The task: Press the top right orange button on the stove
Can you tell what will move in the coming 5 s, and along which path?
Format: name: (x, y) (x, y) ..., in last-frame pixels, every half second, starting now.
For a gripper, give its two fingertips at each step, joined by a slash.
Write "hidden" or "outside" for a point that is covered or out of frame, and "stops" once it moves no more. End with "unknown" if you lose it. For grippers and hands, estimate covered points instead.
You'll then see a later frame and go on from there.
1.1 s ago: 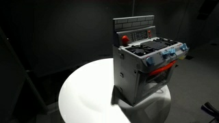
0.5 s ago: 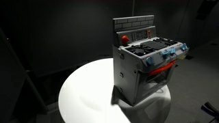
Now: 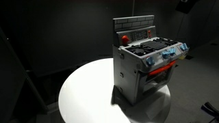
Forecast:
black robot gripper: outside (162, 15)/(173, 13) (162, 17)/(174, 14) (163, 22)/(176, 18) (162, 26)/(175, 21) (159, 28)/(171, 24) (156, 30)/(167, 26) (154, 31)/(164, 27) (152, 32)/(163, 28) stops

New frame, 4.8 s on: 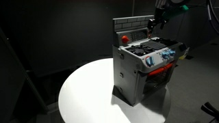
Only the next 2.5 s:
black robot gripper: (150, 33)/(161, 29) (152, 32)/(164, 28) (154, 30)/(166, 26) (164, 31)/(176, 27) (175, 32)/(186, 28) (184, 33)/(196, 29)

